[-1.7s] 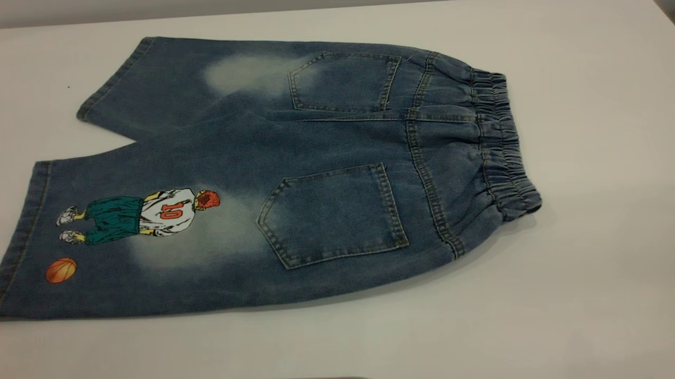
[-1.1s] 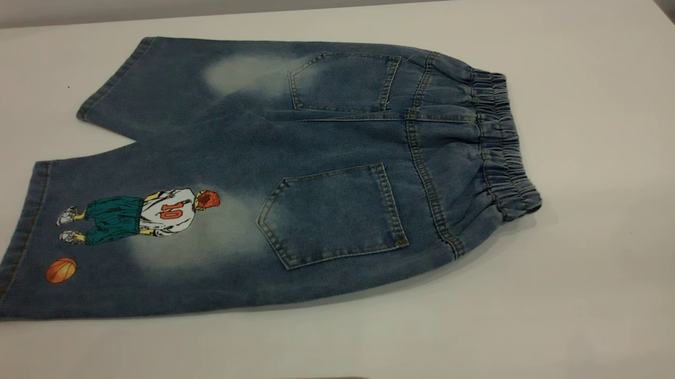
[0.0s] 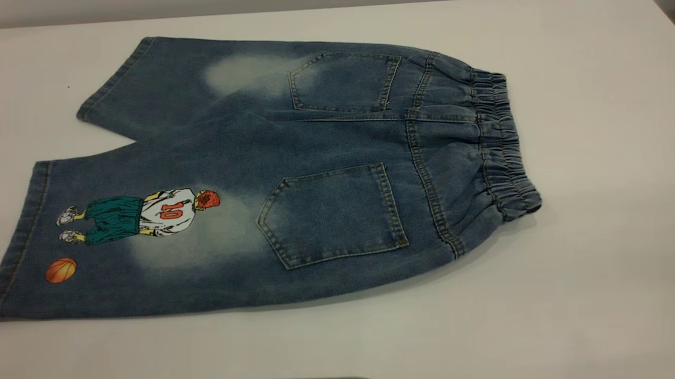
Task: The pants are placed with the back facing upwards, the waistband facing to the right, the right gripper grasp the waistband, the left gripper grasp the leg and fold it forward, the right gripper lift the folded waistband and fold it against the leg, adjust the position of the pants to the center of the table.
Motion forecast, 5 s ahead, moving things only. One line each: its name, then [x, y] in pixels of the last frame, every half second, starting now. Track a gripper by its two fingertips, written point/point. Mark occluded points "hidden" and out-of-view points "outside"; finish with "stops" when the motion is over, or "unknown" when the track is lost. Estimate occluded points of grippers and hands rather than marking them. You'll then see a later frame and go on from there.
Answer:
robot's left gripper: outside outside outside outside outside outside outside [19, 83]/[63, 76] [68, 87]/[110, 79] [91, 84]/[134, 79] [89, 80]/[132, 76]
robot's right gripper: outside outside outside outside outside outside [647, 49]/outside [500, 143]/[541, 187] [472, 182]/[509, 223] [486, 188]/[526, 223] [485, 178]/[523, 212]

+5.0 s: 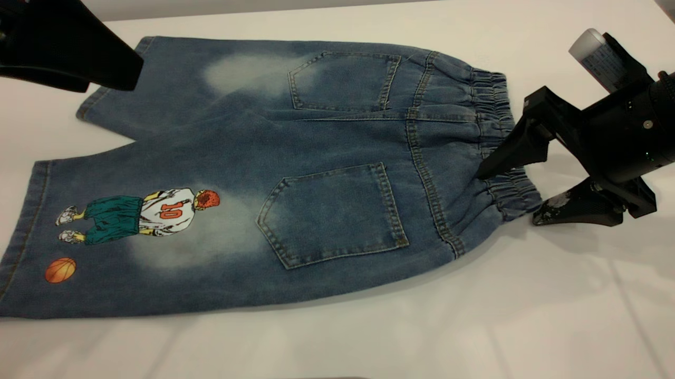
blue denim shorts: [264, 176] [263, 176] [260, 175] [257, 174] [256, 174] [256, 174] [255, 172] [262, 157] [270, 148] [265, 161] [265, 161]
robot's left gripper: [89, 80]/[132, 76] [89, 80]/[132, 76] [18, 147]/[64, 161] outside/[17, 280] outside/[23, 296] outside/[26, 299] outside/[30, 318] [20, 300]/[20, 300] [23, 237]/[24, 238] [18, 229]/[29, 256] [31, 271]/[28, 304]
robot's right gripper: [485, 178]/[523, 213] [468, 178]/[499, 210] [480, 193]/[482, 195] [475, 189]/[477, 192] [475, 189]/[478, 192] [475, 189]/[478, 192] [474, 188]/[478, 192] [485, 172]/[488, 176] [509, 153]/[512, 158] stops

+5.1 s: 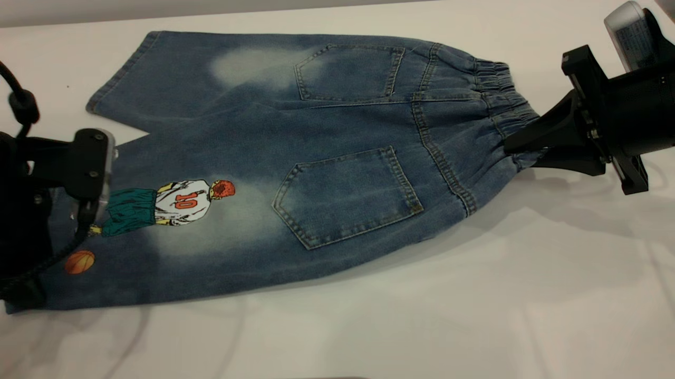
blue denim shorts: [265, 161] [265, 161] [275, 154] [284, 147] [301, 142] [317, 136] [335, 133] [349, 131] stops
robot's left gripper: [39, 271]/[35, 303] [48, 285]/[43, 317] [55, 288]/[54, 291] [49, 189]/[50, 191] [6, 177]/[7, 179] [5, 43]/[8, 47] [121, 17]/[125, 20] [183, 17]/[186, 20] [193, 30]/[207, 38] [189, 42]/[213, 50] [208, 34]/[232, 43]
robot's right gripper: [508, 149]/[511, 154] [508, 148]/[511, 153] [508, 147]/[512, 152] [494, 119]/[495, 123] [513, 141]/[514, 145] [536, 64]/[537, 70] [560, 130]/[562, 134] [538, 122]/[540, 126] [537, 123]/[542, 140] [504, 53]/[514, 114] [486, 183]/[520, 238]

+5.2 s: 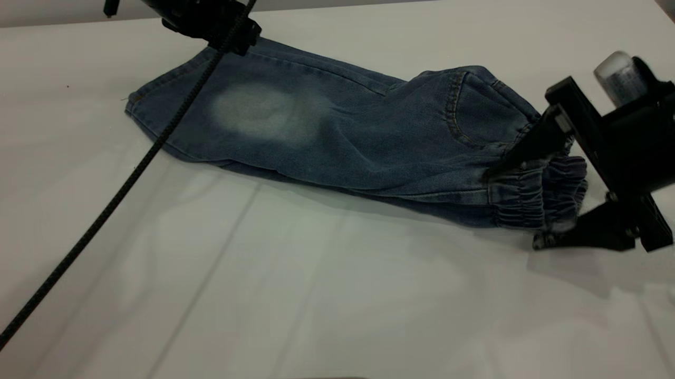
blue denim shorts: [352, 135] [355, 133] [358, 131] [374, 133] [390, 135] [403, 135] [401, 127] [407, 114] [416, 120] [409, 131] [376, 146]
robot's left gripper: [215, 35]/[239, 45] [217, 40]/[241, 50] [253, 54]/[276, 65] [328, 108]/[349, 122] [413, 137]/[437, 152] [431, 153]/[457, 168] [416, 154]/[441, 169] [388, 151]/[410, 164] [378, 98]/[402, 109] outside outside
robot's right gripper: [490, 182]/[524, 234] [495, 175]/[525, 225] [520, 190]/[531, 205] [513, 181]/[516, 184] [489, 48]/[491, 52] [491, 39]/[493, 43] [480, 11]/[481, 15] outside outside outside [309, 41]/[315, 44]

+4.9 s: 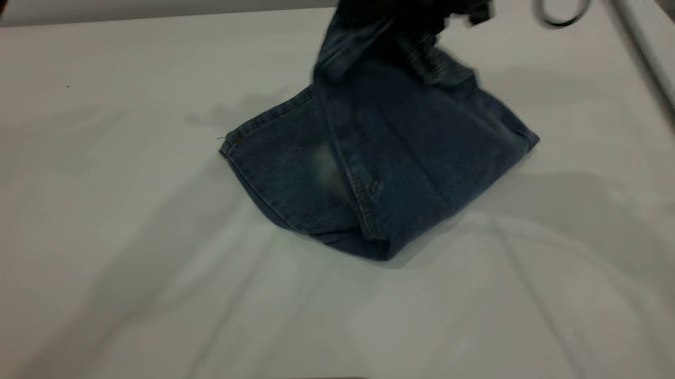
blue denim shorts: [380, 141] [365, 162] [365, 161] [365, 161] [365, 160] [349, 153] [332, 146] [326, 143] [320, 139] stops
robot's left gripper: outside outside outside [339, 79]/[358, 107] [326, 142]/[345, 170] [314, 152]/[347, 169] [281, 167]/[321, 166] [293, 174]/[328, 157] [313, 141]/[350, 123] outside outside
robot's right gripper: [336, 12]/[339, 15] [269, 74]/[304, 88] [376, 14]/[413, 37] outside outside outside outside outside outside outside outside

